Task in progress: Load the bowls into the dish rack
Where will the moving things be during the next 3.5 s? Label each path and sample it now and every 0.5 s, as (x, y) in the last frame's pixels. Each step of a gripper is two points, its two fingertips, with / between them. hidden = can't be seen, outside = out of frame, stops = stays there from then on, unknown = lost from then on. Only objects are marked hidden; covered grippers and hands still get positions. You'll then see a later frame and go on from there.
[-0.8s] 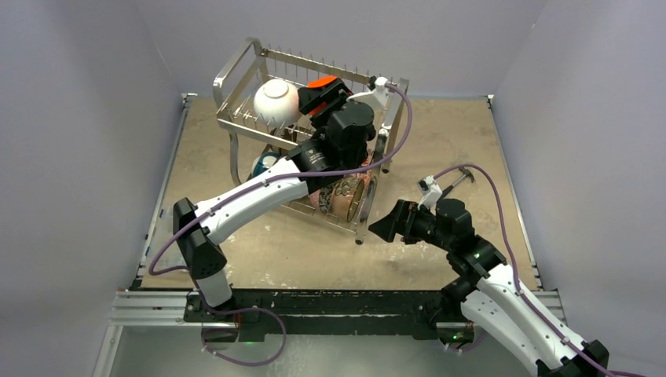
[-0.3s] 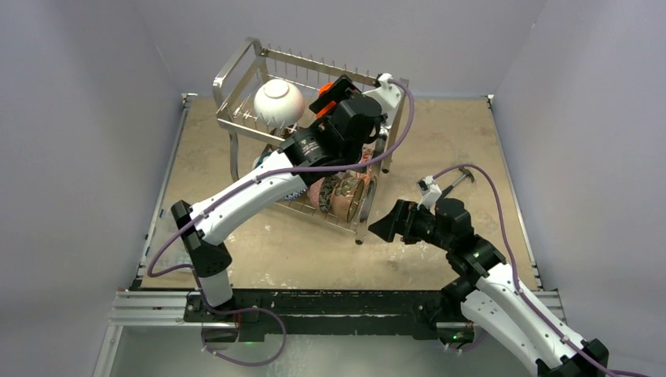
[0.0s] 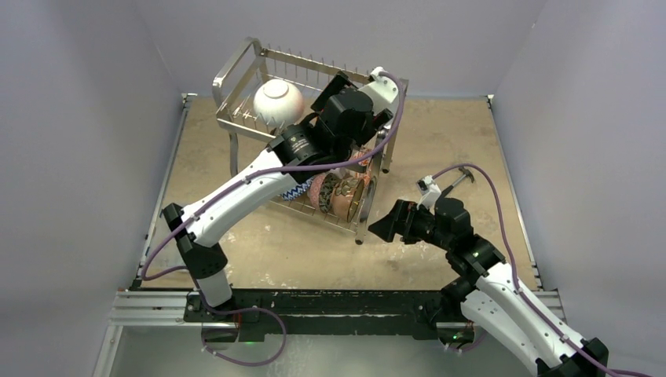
robot's left gripper: (335, 95)/(363, 117) (314, 91)/(350, 108) (265, 161)/(296, 170) (255, 195)/(288, 195) (210, 196)/(236, 181) (185, 208)/(205, 185) (193, 197)/(220, 182) (199, 187)/(227, 176)
robot's right gripper: (370, 226)/(390, 226) (370, 222)/(389, 222) (373, 219)/(395, 220) (386, 201)/(412, 207) (411, 186)/(436, 197) (430, 177)/(454, 190) (439, 161)/(463, 175) (444, 170)/(472, 181)

